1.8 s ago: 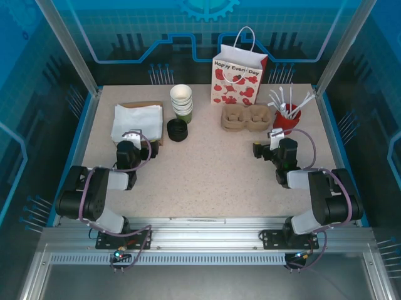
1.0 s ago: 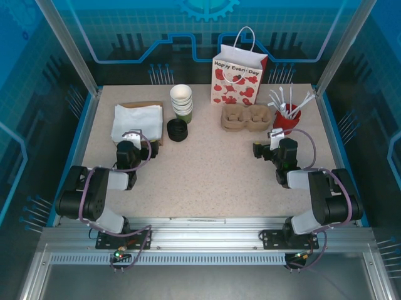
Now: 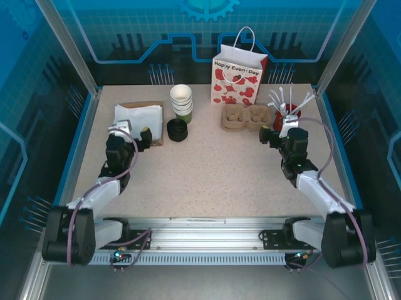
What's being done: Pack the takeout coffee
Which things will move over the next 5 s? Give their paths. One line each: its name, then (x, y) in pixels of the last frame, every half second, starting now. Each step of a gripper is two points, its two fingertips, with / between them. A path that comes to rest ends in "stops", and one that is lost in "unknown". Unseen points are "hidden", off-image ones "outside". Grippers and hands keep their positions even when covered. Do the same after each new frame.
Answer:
green paper cup: (181, 98) (181, 98) (181, 98) (182, 99) (182, 97) (182, 85) (192, 117) (206, 160) (211, 167) stops
robot's left gripper: (123, 131)/(145, 129) (150, 104)/(164, 101) (165, 97)/(172, 95) (169, 95)/(173, 94) (171, 94)/(172, 94) (170, 79)/(171, 79) (178, 99)/(178, 99) (198, 155)/(198, 156) (198, 159)/(205, 160) (160, 129)/(172, 127) (162, 127)/(171, 126)
robot's right gripper: (265, 127)/(288, 127) (220, 122)/(240, 116) (215, 129)/(234, 122) (215, 131)/(234, 124) (215, 132)/(234, 126) (216, 134)/(235, 128) (236, 131)/(256, 125) (243, 137)/(264, 132) (242, 140)/(262, 134) (229, 141)/(248, 133) (223, 144)/(242, 136)

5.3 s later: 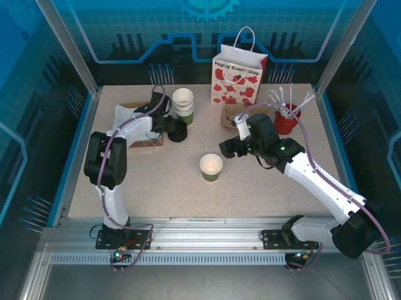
black plastic lid: (177, 128) (174, 125) (172, 122) (182, 111) (182, 112) (182, 112) (182, 113) (182, 113) (189, 115) (206, 119) (209, 144)
robot's left gripper: (165, 127)/(171, 127) (167, 126)/(169, 126) (161, 124)/(164, 123) (178, 114)/(179, 113) (183, 112)/(183, 111) (187, 114)/(187, 113) (190, 114)/(189, 113) (191, 114)/(189, 113) (192, 116)/(189, 113) (180, 122)/(181, 117) (158, 137)/(168, 133)
robot's right gripper: (223, 144)/(241, 136) (222, 145)/(240, 137) (222, 143)/(241, 135) (206, 116)/(216, 112) (189, 116)/(191, 108) (187, 114)/(187, 106) (187, 115)/(186, 107) (186, 115)/(186, 107) (190, 115)/(190, 108) (204, 117)/(213, 113) (208, 153)/(221, 145)

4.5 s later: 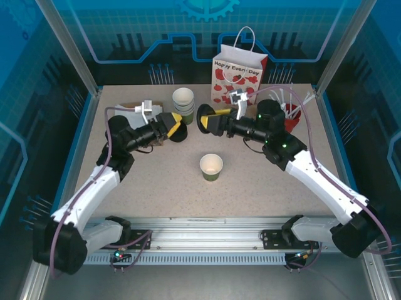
black plastic lid: (206, 119) (209, 144) (211, 160) stops
robot's left gripper: (179, 122)/(181, 117) (158, 137)/(168, 134) (156, 140)/(167, 138) (155, 141)/(167, 138) (155, 141)/(167, 138) (155, 141)/(167, 139) (155, 141)/(167, 139) (155, 141)/(167, 139) (156, 142)/(168, 140) (156, 144)/(168, 142) (162, 150)/(174, 148)
robot's right gripper: (204, 118)/(213, 114) (208, 153)/(221, 146) (206, 161)/(217, 152) (205, 164)/(216, 155) stops

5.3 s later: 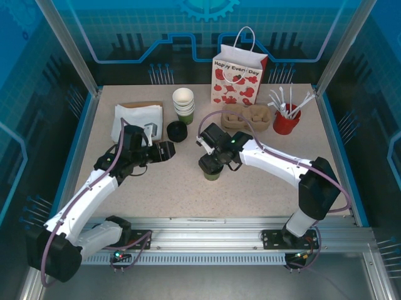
robot's left gripper: (162, 150)/(174, 148) (162, 152)/(175, 150) (163, 154)/(176, 152) (165, 156)/(177, 155) (166, 156)/(178, 155) (166, 156)/(179, 155) (167, 157)/(180, 156) (167, 157)/(180, 156) (167, 157)/(180, 156) (173, 157)/(186, 156) (177, 157)/(190, 157)
robot's right gripper: (206, 166)/(217, 158) (207, 167)/(218, 159) (207, 166)/(217, 157) (207, 166)/(217, 157) (208, 168)/(221, 158) (209, 170)/(223, 159) (209, 170)/(224, 157) (209, 168)/(226, 154) (208, 172)/(225, 157) (209, 165)/(226, 152) (218, 168)/(233, 167)

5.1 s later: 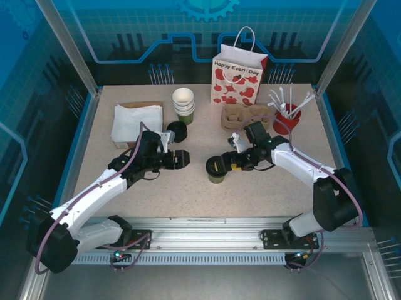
green paper cup: (217, 170) (212, 170) (208, 171) (211, 169) (217, 170) (213, 172) (203, 173) (195, 174) (192, 173) (188, 173) (187, 173)
black plastic lid: (217, 166) (211, 167) (203, 168) (209, 164) (217, 167) (214, 168) (203, 170) (195, 170) (191, 170) (187, 169) (187, 169)
robot's left gripper: (176, 157)/(189, 157) (171, 156)/(185, 156) (168, 155)/(181, 154) (168, 155)/(181, 154) (168, 156)/(182, 155) (168, 156)/(182, 155) (168, 156)/(182, 155) (164, 155)/(179, 155) (162, 156)/(176, 155) (165, 153)/(179, 152) (185, 137)/(198, 138)
robot's right gripper: (217, 168)/(231, 168) (212, 164)/(223, 166) (208, 165)/(217, 166) (217, 161)/(225, 162) (221, 166)/(229, 168) (217, 166)/(225, 168) (205, 166)/(213, 168) (194, 165)/(202, 167) (188, 165)/(196, 166) (202, 150)/(215, 150) (227, 116)/(242, 112)

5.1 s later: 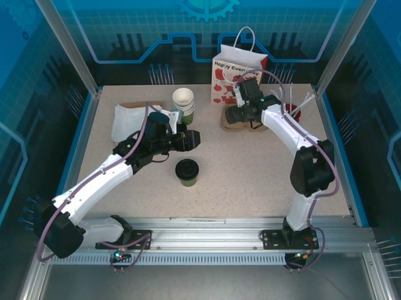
brown pulp cup carrier: (246, 116) (246, 116) (247, 116) (247, 116) (247, 114) (243, 109) (235, 125) (247, 159) (242, 172) stops
robot's left gripper: (185, 136)/(199, 136) (186, 136)/(200, 136) (186, 136)/(200, 137) (186, 136)/(200, 137) (186, 136)/(200, 137) (186, 137)/(200, 138) (178, 139)/(193, 140) (176, 141)/(191, 142) stops
robot's right gripper: (231, 116)/(245, 113) (237, 116)/(250, 113) (240, 115)/(252, 113) (242, 115)/(251, 114) (242, 114)/(251, 113) (240, 112)/(249, 110) (228, 118)/(238, 115) (248, 164)/(258, 162) (235, 171)/(249, 170) (240, 153)/(259, 153) (239, 167)/(255, 171)

